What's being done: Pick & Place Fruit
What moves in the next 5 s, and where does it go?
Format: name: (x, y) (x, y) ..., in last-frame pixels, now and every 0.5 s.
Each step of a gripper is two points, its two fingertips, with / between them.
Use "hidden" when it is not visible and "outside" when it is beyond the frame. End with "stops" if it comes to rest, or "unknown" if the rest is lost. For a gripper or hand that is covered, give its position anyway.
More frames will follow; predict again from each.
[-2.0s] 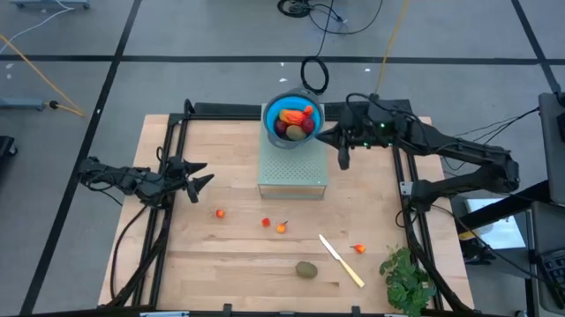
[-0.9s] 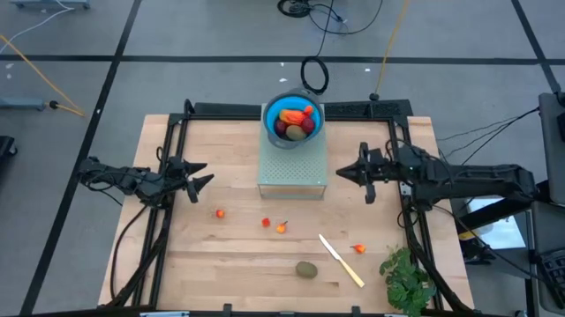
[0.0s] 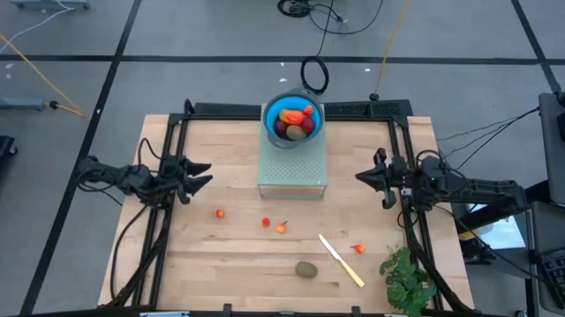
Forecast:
robot's left gripper: (212, 166)/(213, 177) (221, 170)/(225, 183) (226, 183)/(232, 196) (219, 196)/(226, 209) (216, 193)/(224, 205) (218, 189)/(227, 201) (218, 193)/(227, 205) (213, 201)/(217, 215) (216, 207)/(216, 222) stops

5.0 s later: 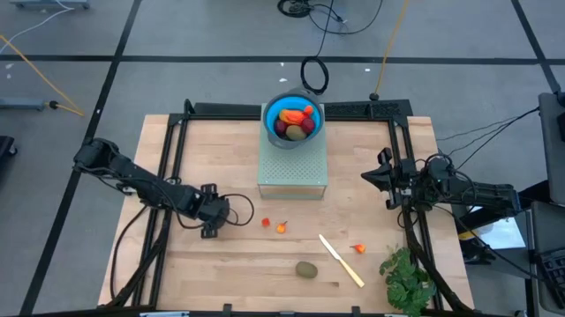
small orange-red fruit: hidden hidden hidden hidden hidden hidden (242, 184) (245, 163) (253, 154) (264, 146) (272, 130)
robot's left gripper: (220, 206)/(220, 221) (222, 208)/(222, 222) (223, 215)/(223, 222) (224, 213)/(224, 218) (236, 202)/(236, 207) (242, 195)/(242, 200) (247, 182)/(247, 188) (248, 155)/(247, 160) (255, 151)/(255, 156) (267, 145)/(269, 150) (276, 128)/(278, 132)

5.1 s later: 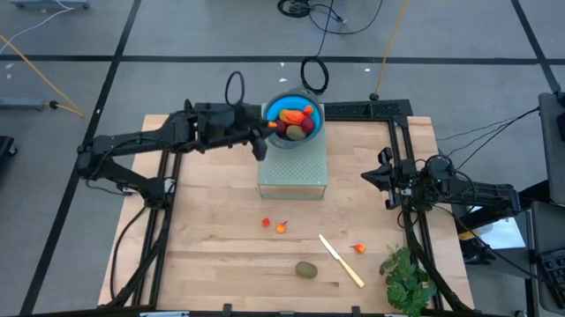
small orange-red fruit: (272, 125) (270, 111) (285, 110) (284, 112) (282, 113) (281, 114) (279, 115) stops
robot's left gripper: (274, 122)/(277, 126) (273, 110)/(276, 113) (287, 109)/(289, 113) (285, 112)/(287, 115) (280, 115)/(282, 119) (280, 113)/(283, 117) (280, 110)/(285, 119) (273, 101)/(280, 113) (263, 124)/(269, 135) (260, 160)/(265, 167) (260, 189)/(263, 196)

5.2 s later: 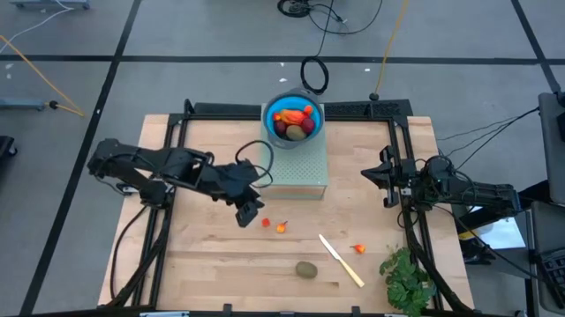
robot's left gripper: (261, 196)/(265, 204) (254, 197)/(261, 209) (257, 208)/(264, 224) (258, 215)/(265, 231) (263, 216)/(271, 231) (263, 215)/(274, 225) (261, 219)/(274, 226) (256, 217)/(270, 224) stops

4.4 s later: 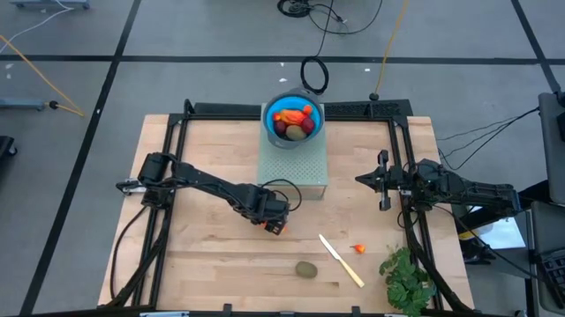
small red fruit: (266, 222) (266, 222) (266, 222) hidden hidden hidden hidden hidden hidden (277, 193) (283, 184)
robot's left gripper: (256, 217)/(269, 224) (257, 216)/(269, 224) (257, 215)/(269, 223) (259, 217)/(269, 224) (262, 220)/(266, 223) (264, 222)/(268, 225) (263, 216)/(268, 218) (262, 212)/(267, 214) (274, 201)/(277, 207) (279, 187)/(280, 194) (290, 175)/(291, 183)

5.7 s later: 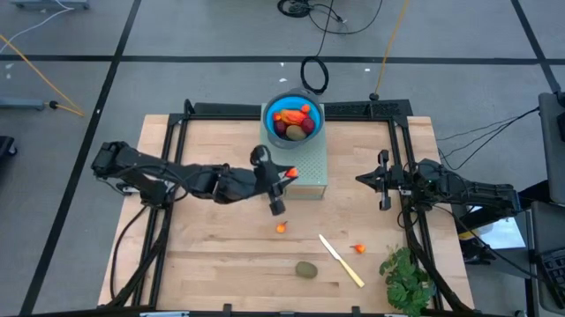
small red fruit: (291, 173) (295, 149) (298, 136) (298, 126) (294, 118) (288, 112) (285, 109) (287, 116) (283, 125) (284, 131) (284, 136)
robot's left gripper: (295, 168)/(298, 175) (296, 145)/(301, 148) (299, 132)/(303, 132) (297, 121)/(300, 121) (287, 105)/(291, 106) (283, 102)/(288, 103) (287, 107)/(291, 110) (288, 123)/(291, 128) (284, 123)/(287, 128) stops

